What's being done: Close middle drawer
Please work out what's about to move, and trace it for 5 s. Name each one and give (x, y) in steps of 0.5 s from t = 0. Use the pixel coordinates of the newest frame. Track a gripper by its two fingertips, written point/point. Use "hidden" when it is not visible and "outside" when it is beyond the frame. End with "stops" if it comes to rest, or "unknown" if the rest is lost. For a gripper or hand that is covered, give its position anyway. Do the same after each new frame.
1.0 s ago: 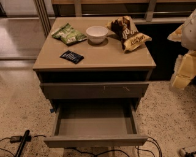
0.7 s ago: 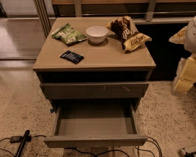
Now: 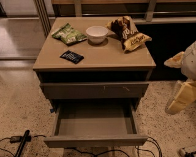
robot gripper: (164, 63)/(168, 112) (157, 81)/(160, 113) (150, 99)/(151, 114) (144, 111)/(144, 114) (140, 112)/(141, 116) (133, 116)/(134, 119) (127, 120)/(127, 123) (126, 125)/(126, 128) (126, 129)/(125, 133) (124, 137)/(123, 140) (122, 142)/(122, 145)

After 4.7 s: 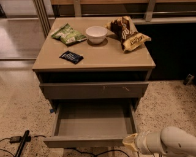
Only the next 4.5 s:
grey wooden drawer: (96, 124) (96, 124) (96, 124) (96, 124) (96, 124) (96, 122) (95, 115) (95, 109) (95, 107) (95, 105)
robot gripper: (123, 140)/(123, 143) (122, 143)/(121, 146) (120, 144)/(120, 147) (119, 143)/(118, 146) (119, 143)/(118, 146) (120, 138)/(114, 153) (120, 131)/(112, 151) (117, 124)/(109, 140) (112, 117)/(109, 124) (111, 112)/(109, 117)

